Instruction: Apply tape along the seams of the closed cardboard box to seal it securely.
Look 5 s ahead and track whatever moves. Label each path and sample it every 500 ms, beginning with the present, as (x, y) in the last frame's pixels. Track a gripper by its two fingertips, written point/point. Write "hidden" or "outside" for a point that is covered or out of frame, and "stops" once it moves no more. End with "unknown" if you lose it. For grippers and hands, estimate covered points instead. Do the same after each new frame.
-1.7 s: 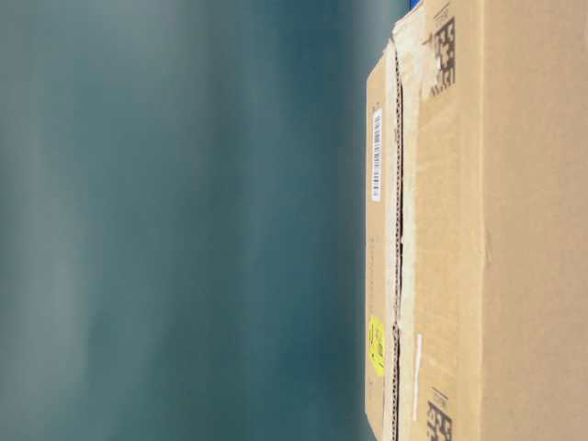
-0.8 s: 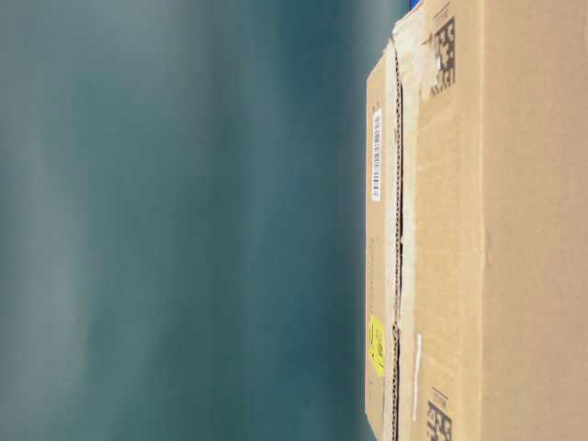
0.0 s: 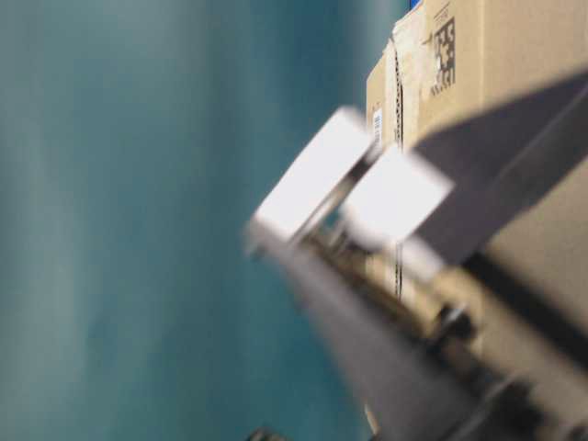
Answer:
strip of brown tape: hidden hidden hidden hidden hidden (333, 142) (320, 188) (359, 212) (388, 223) (393, 227) (393, 227)
left gripper: outside outside outside outside outside (261, 182)/(277, 188) (259, 223)/(271, 229) (302, 237)/(314, 243) (355, 266)/(365, 271) (370, 275)/(378, 281) (371, 275)/(379, 282)
right gripper: outside outside outside outside outside outside outside outside (139, 6)/(147, 7) (149, 96)/(156, 98) (159, 199)/(167, 200)

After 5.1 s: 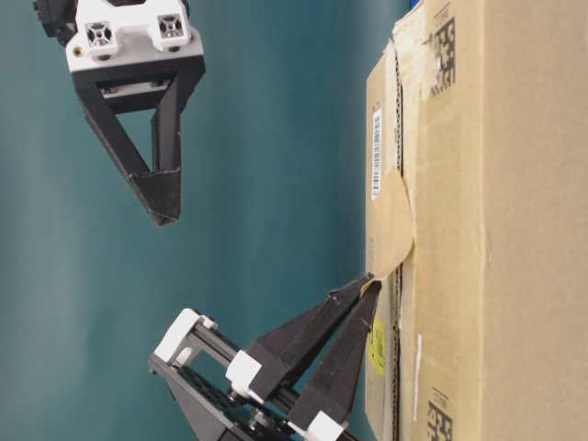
strip of brown tape: (393, 227) (393, 227) (394, 229) (397, 235) (401, 237) (407, 239) (406, 241) (407, 243) (408, 245) (405, 245) (403, 244)
left gripper: (371, 275)/(379, 282) (371, 275)/(379, 282) (372, 275)/(379, 282) (374, 275)/(379, 290) (383, 278)/(387, 297) (334, 223)/(404, 296) (342, 221)/(405, 305) (346, 237)/(400, 323) (349, 253)/(395, 341) (252, 261)/(312, 325) (246, 254)/(299, 281)
right gripper: (162, 221)/(169, 222) (280, 232)/(290, 233) (358, 242)/(373, 243) (378, 245)/(394, 247) (386, 244)/(402, 247) (389, 243)/(405, 246) (388, 243)/(404, 246) (387, 242)/(404, 245) (386, 241)/(403, 244) (383, 236)/(400, 238) (380, 223)/(397, 225)

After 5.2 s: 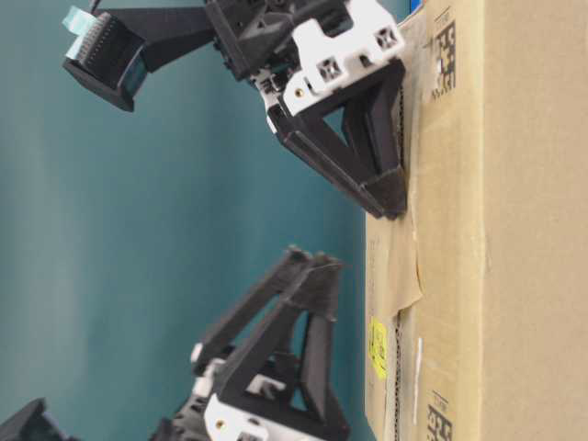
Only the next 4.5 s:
left gripper: (298, 251)/(333, 261) (337, 248)/(361, 256) (376, 245)/(390, 250) (368, 260)/(380, 265) (347, 281)/(360, 287) (363, 277)/(376, 283) (406, 273)/(418, 278) (343, 330)/(357, 335) (246, 367)/(262, 374) outside
right gripper: (379, 216)/(396, 217) (368, 225)/(381, 226) (356, 234)/(365, 234) (344, 235)/(352, 235) (330, 233)/(339, 233) (353, 238)/(361, 237) (398, 217)/(407, 215) (329, 151)/(340, 150) (223, 120)/(236, 120) outside

